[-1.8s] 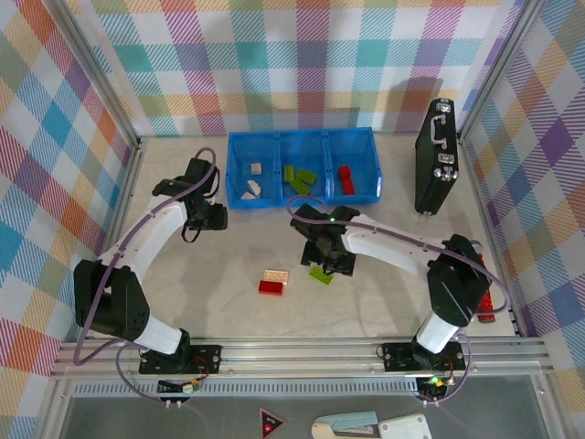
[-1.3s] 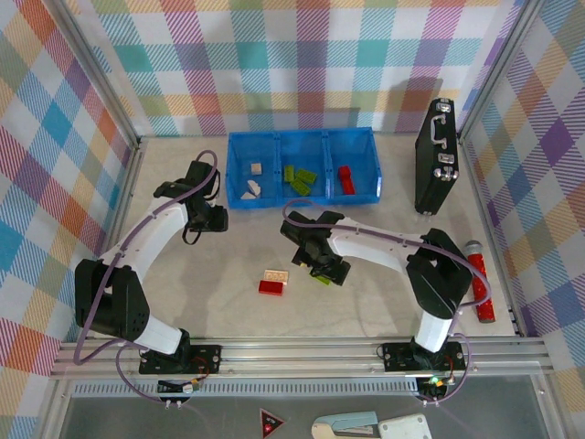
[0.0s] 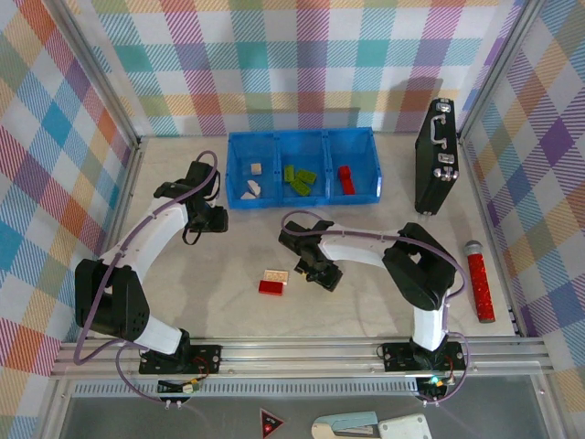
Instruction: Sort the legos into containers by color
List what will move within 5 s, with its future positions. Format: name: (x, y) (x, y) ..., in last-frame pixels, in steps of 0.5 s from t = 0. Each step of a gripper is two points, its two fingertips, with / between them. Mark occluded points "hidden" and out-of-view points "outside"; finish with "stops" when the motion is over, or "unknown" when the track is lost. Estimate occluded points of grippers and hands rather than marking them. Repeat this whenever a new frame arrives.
green lego brick: hidden (316, 273) hidden hidden hidden hidden hidden hidden hidden hidden (301, 160)
robot's right gripper: (309, 273)/(328, 284) (305, 274)/(328, 276) (295, 239)/(318, 239) (292, 203)/(314, 203) (294, 182)/(315, 182) (291, 162)/(311, 162) (293, 158)/(313, 158) (292, 157)/(313, 157) (294, 151)/(317, 152) (297, 181)/(318, 176) (301, 232)/(311, 218)

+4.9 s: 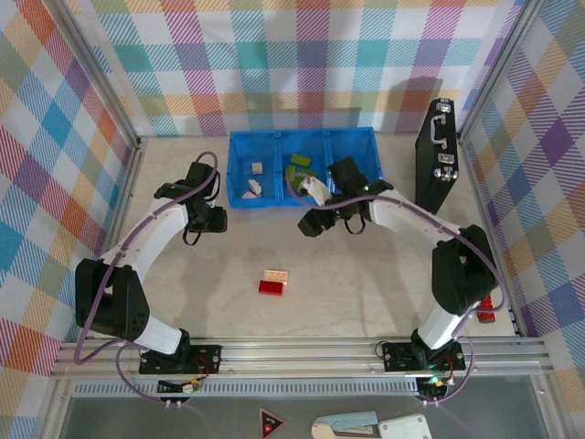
red lego brick: (271, 288) (271, 288) (271, 288) (271, 288) (271, 288) (271, 288) (271, 288) (283, 291) (301, 293) (301, 277) (307, 229)
long beige lego brick: (276, 276) (276, 276) (276, 276) (275, 276) (272, 275) (265, 272) stops
robot's right gripper: (300, 227)/(311, 214) (292, 266)/(295, 246) (285, 301)/(286, 283) (285, 303)/(287, 285) (282, 301)/(285, 284) (271, 298)/(274, 282) (271, 295)/(272, 284) (277, 298)/(278, 288) (300, 301)/(301, 291) (303, 286)/(305, 276) (306, 234)/(312, 226)

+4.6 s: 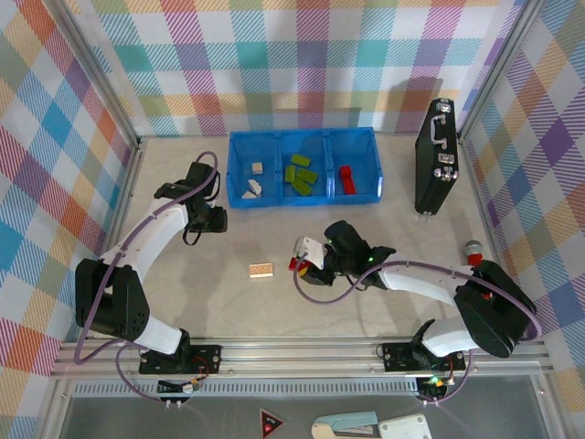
red lego brick: (300, 265) (309, 215) (342, 176) hidden hidden hidden hidden hidden hidden hidden (344, 161)
robot's left gripper: (204, 226)/(219, 226) (204, 226)/(219, 226) (204, 226)/(219, 226) (204, 226)/(219, 226) (204, 227)/(219, 226) (204, 227)/(219, 227) (204, 228)/(219, 228) (205, 228)/(219, 228) (206, 228)/(221, 228) (217, 230)/(232, 230) (239, 238)/(255, 239)
robot's right gripper: (301, 273)/(304, 263) (310, 218)/(318, 211) (340, 185)/(350, 183) (346, 168)/(355, 167) (341, 161)/(350, 160) (337, 155)/(346, 154) (336, 157)/(347, 156) (337, 156)/(349, 155) (341, 173)/(354, 172) (340, 203)/(353, 201) (349, 219)/(363, 218)

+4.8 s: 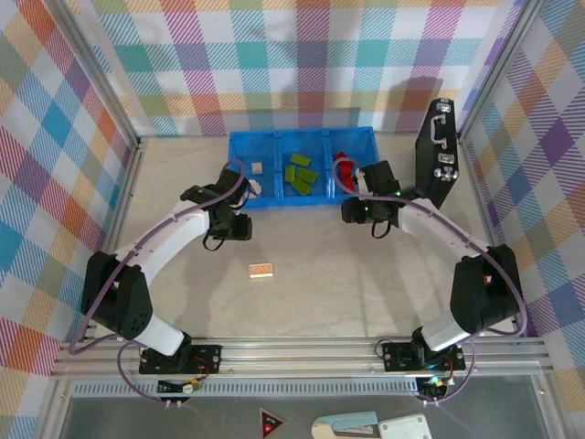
robot's left gripper: (229, 234)/(245, 234) (246, 246)/(265, 246) (248, 261)/(273, 261) (243, 272)/(273, 271) (248, 273)/(273, 272) (251, 272)/(272, 272) (254, 266)/(274, 266) (260, 248)/(280, 248) (253, 223)/(272, 222) (248, 189)/(267, 188) (246, 166)/(264, 165)
robot's right gripper: (346, 213)/(360, 212) (350, 225)/(363, 224) (349, 228)/(363, 226) (348, 229)/(362, 228) (349, 230)/(362, 228) (350, 230)/(364, 229) (351, 230)/(365, 229) (355, 238)/(369, 237) (360, 245)/(375, 244) (366, 247)/(381, 247) (368, 250)/(384, 250)

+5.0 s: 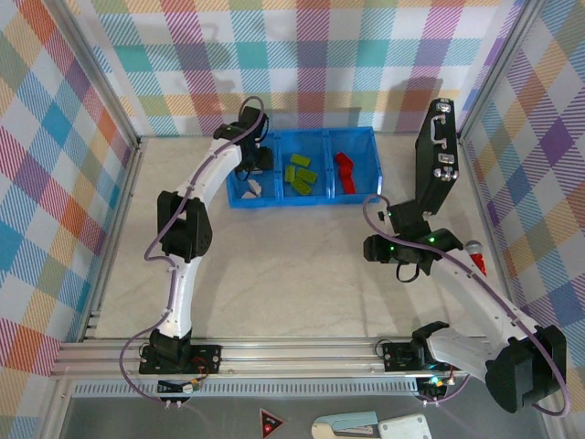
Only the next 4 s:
robot's left gripper: (246, 166)/(264, 165) (246, 157)/(263, 156) (248, 149)/(265, 147) (246, 155)/(266, 153) (244, 141)/(266, 138) (232, 156)/(261, 155) (200, 194)/(234, 191) (173, 233)/(205, 227) (182, 222)/(213, 218)
robot's right gripper: (368, 250)/(384, 250) (367, 251)/(382, 251) (365, 251)/(380, 251) (366, 250)/(381, 250) (367, 249)/(385, 249) (365, 243)/(397, 243) (374, 236)/(408, 236) (391, 237)/(424, 238) (385, 222)/(417, 221)

